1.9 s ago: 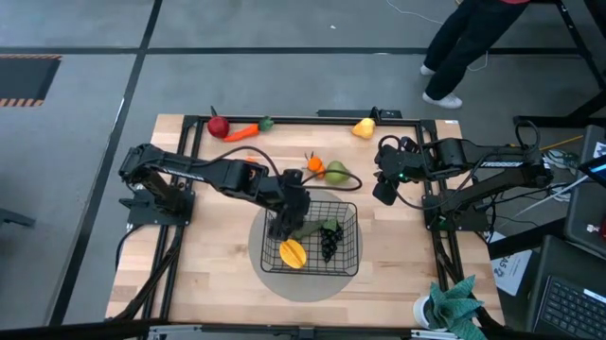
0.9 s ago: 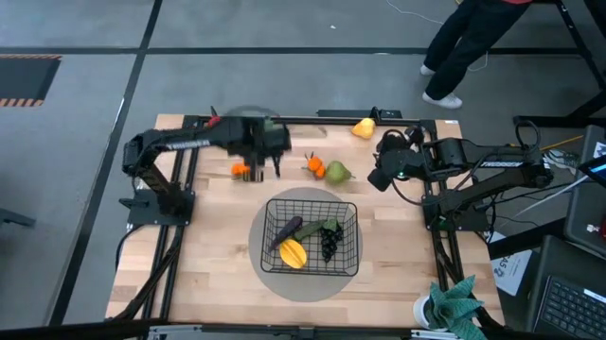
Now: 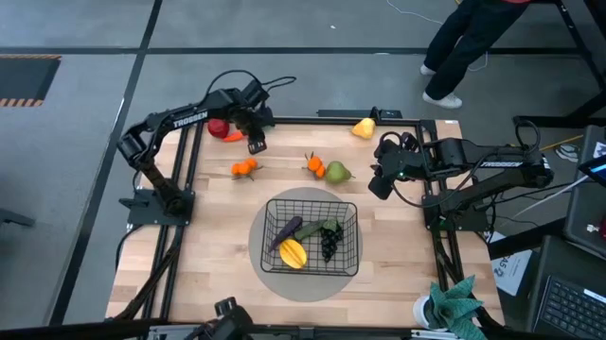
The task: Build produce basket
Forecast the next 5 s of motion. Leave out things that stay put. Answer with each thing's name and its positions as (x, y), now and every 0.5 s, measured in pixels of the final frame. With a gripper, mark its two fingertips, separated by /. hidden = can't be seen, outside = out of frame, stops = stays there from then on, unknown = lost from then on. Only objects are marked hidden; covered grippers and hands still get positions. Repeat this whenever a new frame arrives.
orange carrot: (248, 130) (248, 130) (249, 130) (252, 132) (254, 134) (247, 138) (278, 157) (306, 199) (315, 225) stops
robot's left gripper: (263, 134)/(265, 140) (251, 124)/(256, 133) (249, 132)/(253, 141) (249, 136)/(253, 145) (246, 142)/(247, 145) (236, 144)/(238, 146) (280, 162)/(281, 166) (304, 200)/(303, 204) (313, 228)/(312, 232) (313, 231)/(311, 237) (309, 226)/(308, 234)

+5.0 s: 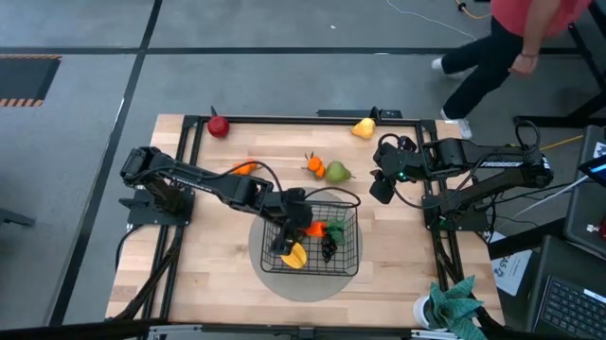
orange carrot: (316, 229) (318, 253) stops
robot's left gripper: (309, 226)/(308, 234) (307, 224)/(305, 235) (306, 219)/(303, 231) (292, 181)/(291, 193) (271, 138)/(275, 148) (263, 129)/(268, 138) (253, 146)/(258, 154) (242, 163)/(248, 170) (240, 172)/(245, 179) (236, 176)/(241, 184) (243, 174)/(248, 182)
robot's right gripper: (371, 174)/(376, 165) (371, 174)/(376, 165) (371, 174)/(376, 165) (371, 173)/(376, 164) (374, 174)/(379, 165) (380, 145)/(388, 138) (365, 154)/(372, 147) (361, 159)/(366, 152) stops

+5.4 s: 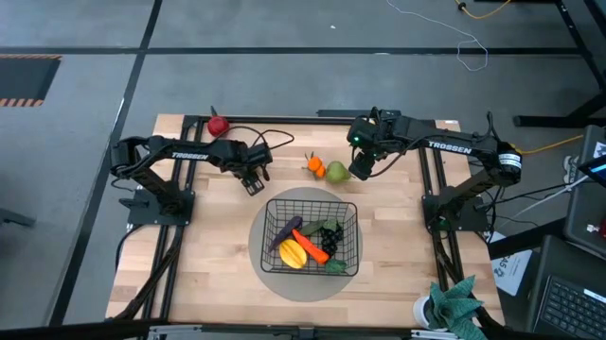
tangerine cluster with leaves: hidden hidden hidden hidden hidden hidden (298, 190) (305, 215) stops
robot's left gripper: (248, 169)/(253, 177) (249, 169)/(254, 176) (249, 172)/(250, 174) (251, 170)/(251, 170) (254, 161)/(254, 161) (270, 160)/(270, 160) (288, 201)/(288, 201) (292, 211)/(292, 211) stops

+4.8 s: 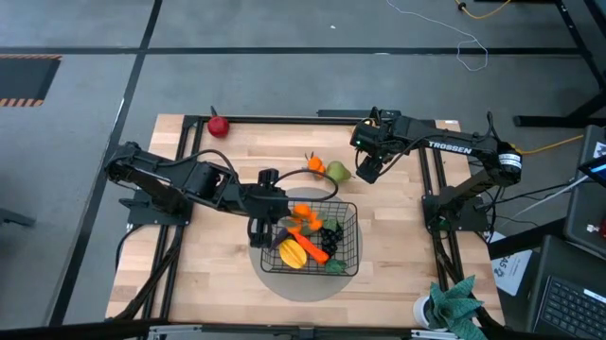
robot's right gripper: (371, 163)/(376, 156) (370, 163)/(376, 155) (370, 163)/(376, 155) (370, 163)/(376, 155) (370, 163)/(375, 155) (370, 163)/(375, 155) (370, 163)/(375, 155) (370, 163)/(375, 155) (366, 161)/(371, 154) (358, 158)/(365, 151) (354, 155)/(361, 148)

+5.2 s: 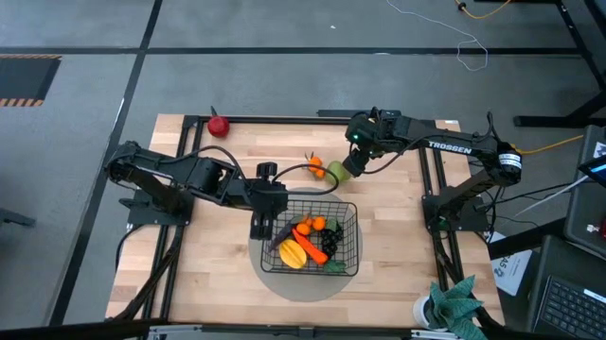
robot's left gripper: (289, 202)/(289, 207) (289, 202)/(289, 207) (289, 202)/(289, 207) (295, 201)/(295, 207) (282, 165)/(284, 170) (299, 143)/(300, 147) (308, 148)/(310, 153) (306, 151)/(306, 160) (309, 147)/(307, 156) (312, 154)/(309, 162) (311, 154)/(308, 162)
robot's right gripper: (354, 155)/(361, 148) (354, 155)/(361, 148) (354, 155)/(361, 148) (355, 155)/(360, 148) (355, 155)/(360, 148) (367, 164)/(373, 157) (376, 163)/(383, 156) (386, 172)/(391, 164) stops

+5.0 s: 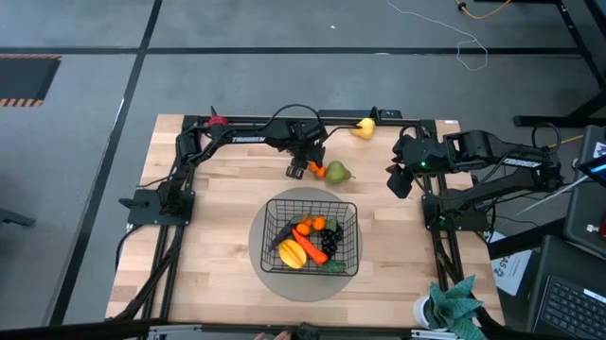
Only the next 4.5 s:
tangerine cluster with leaves: (316, 166) (316, 166) (318, 164) (319, 162) (324, 158) stops
robot's left gripper: (311, 154)/(308, 162) (309, 155)/(306, 164) (305, 153)/(305, 153) (307, 152)/(307, 152) (313, 141)/(313, 141) (319, 139)/(322, 147) (324, 145)/(327, 153) (323, 144)/(326, 152) (320, 148)/(323, 155) (324, 156)/(324, 156)

